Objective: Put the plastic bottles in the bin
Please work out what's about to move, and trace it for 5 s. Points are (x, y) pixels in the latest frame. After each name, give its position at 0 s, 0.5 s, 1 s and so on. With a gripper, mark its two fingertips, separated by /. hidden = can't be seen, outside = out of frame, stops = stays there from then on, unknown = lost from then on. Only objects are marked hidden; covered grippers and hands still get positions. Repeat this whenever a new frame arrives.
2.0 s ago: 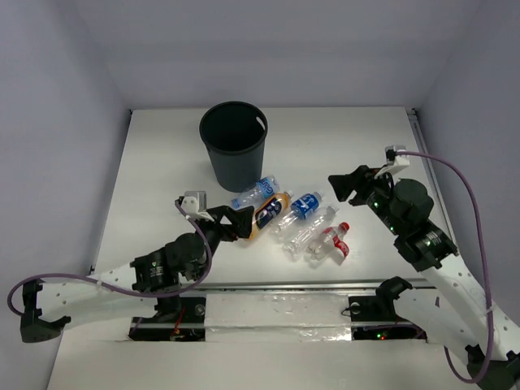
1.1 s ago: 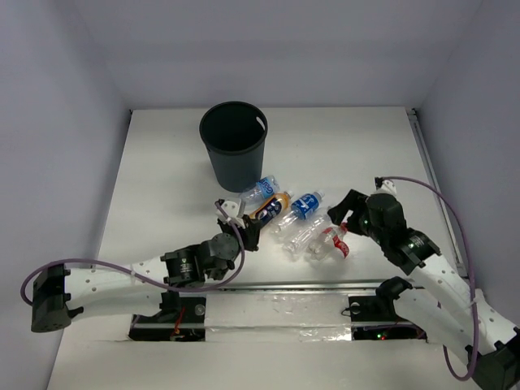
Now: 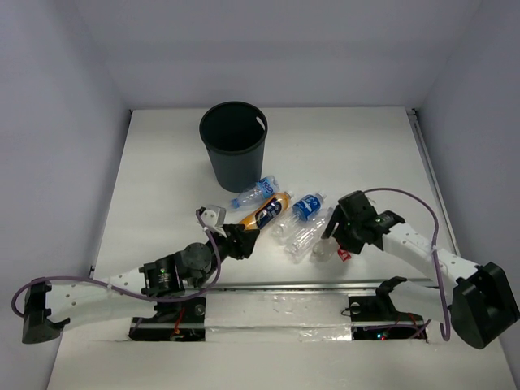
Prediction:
clear bottle with red cap and label: (331, 244) (336, 235) (324, 169) (264, 103) (237, 139) (236, 153) stops
clear unlabelled bottle: (310, 233) (311, 233) (312, 232) (312, 232) (312, 232) (312, 232) hidden hidden hidden hidden (320, 207)
robot's left gripper: (245, 224)/(258, 229) (244, 225)/(257, 229) (244, 225)/(258, 229) (241, 223)/(255, 227) (246, 226)/(259, 229) (287, 227)/(292, 230) (321, 221)/(339, 235) (323, 217)/(338, 230) (326, 219)/(341, 233) (330, 224)/(343, 235) (329, 194)/(344, 205)
robot's right gripper: (323, 237)/(341, 247) (328, 238)/(344, 246) (322, 160)/(337, 168) (237, 95)/(256, 94) (219, 112)/(244, 105) (291, 120)/(291, 120) (346, 152)/(359, 156) (355, 158)/(369, 161) (348, 160)/(362, 163) (350, 160)/(370, 164) (374, 163)/(383, 166)

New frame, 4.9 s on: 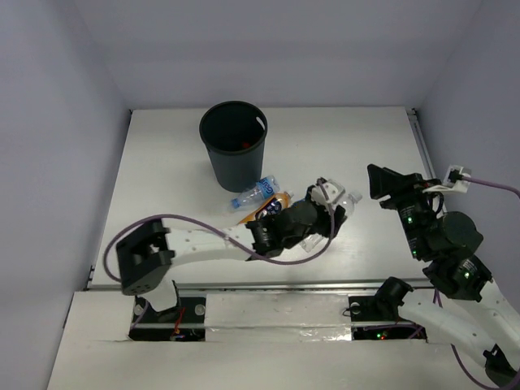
clear unlabelled bottle: (330, 221) (257, 123) (234, 91) (238, 114) (233, 133) stops
blue-label bottle with white cap: (299, 214) (299, 214) (299, 215) (297, 215) (297, 216) (297, 216) (300, 218) (308, 207) (338, 198) (346, 158) (301, 114)
robot's left gripper: (331, 204)/(345, 216) (250, 110)/(268, 111) (223, 78)/(241, 75) (221, 96)/(246, 94) (212, 102)/(235, 99) (255, 175)/(273, 177) (250, 201)/(275, 205) (260, 203)/(283, 209) (267, 197)/(289, 204) (271, 198)/(293, 207) (272, 202)/(294, 212)
robot's right gripper: (369, 163)/(382, 166) (355, 168)/(366, 170) (326, 185)/(340, 187) (309, 193)/(331, 197) (307, 197)/(330, 205) (307, 199)/(328, 210) (301, 200)/(320, 210) (310, 189)/(325, 199) (342, 178)/(359, 188) (352, 138)/(370, 148) (297, 94)/(318, 99)

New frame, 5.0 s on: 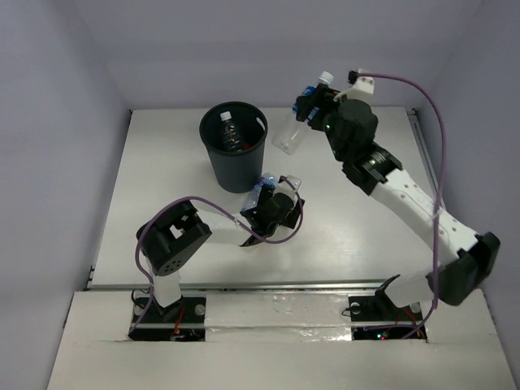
blue-label bottle with white cap: (301, 115) (260, 102) (247, 116) (241, 127) stops
orange drink bottle: hidden (276, 219) (273, 222) (272, 217) (268, 211) (226, 139) (212, 98) (217, 107) (221, 115) (220, 119) (218, 119)
robot's left gripper: (272, 202)/(294, 212) (278, 205)/(296, 213) (276, 206)/(294, 214) (276, 196)/(295, 203) (271, 188)/(291, 195) (222, 114)/(244, 114) (199, 74)/(221, 70) (208, 77)/(227, 73) (209, 101)/(234, 98) (202, 94)/(230, 90) (175, 103)/(203, 100)
robot's right gripper: (301, 96)/(321, 102) (253, 84)/(276, 84) (245, 99)/(267, 95) (238, 94)/(266, 89) (256, 93)/(277, 91) (302, 104)/(322, 104) (275, 130)/(294, 127) (277, 142)/(295, 139) (276, 148)/(294, 145) (267, 162)/(291, 160) (258, 190)/(281, 195)

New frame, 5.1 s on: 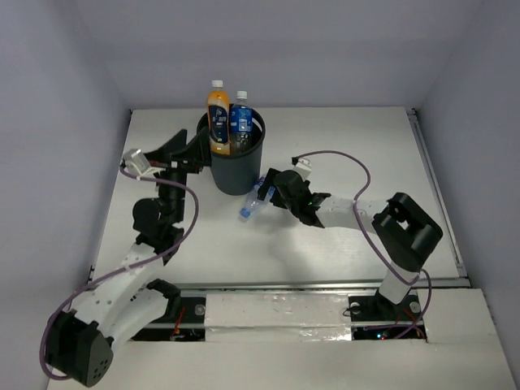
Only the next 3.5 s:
orange drink bottle: (218, 119) (218, 119) (218, 119) (218, 119) (218, 119) (217, 126) (218, 139) (220, 146)
small bottle with blue cap: (258, 197) (259, 198) (266, 201) (282, 149) (257, 110) hidden (229, 146) (230, 148)
robot's left gripper: (184, 128)/(207, 126) (205, 171)/(222, 170) (196, 182)/(208, 180) (192, 188)/(206, 185) (187, 191)/(201, 188) (185, 191)/(199, 187) (184, 192)/(198, 188) (181, 193)/(199, 188)
robot's right gripper: (261, 189)/(283, 196) (257, 181)/(276, 190) (265, 186)/(280, 194) (290, 136)/(306, 142) (255, 87)/(277, 85) (218, 129)/(237, 120) (215, 133)/(243, 121) (262, 117)/(264, 116)

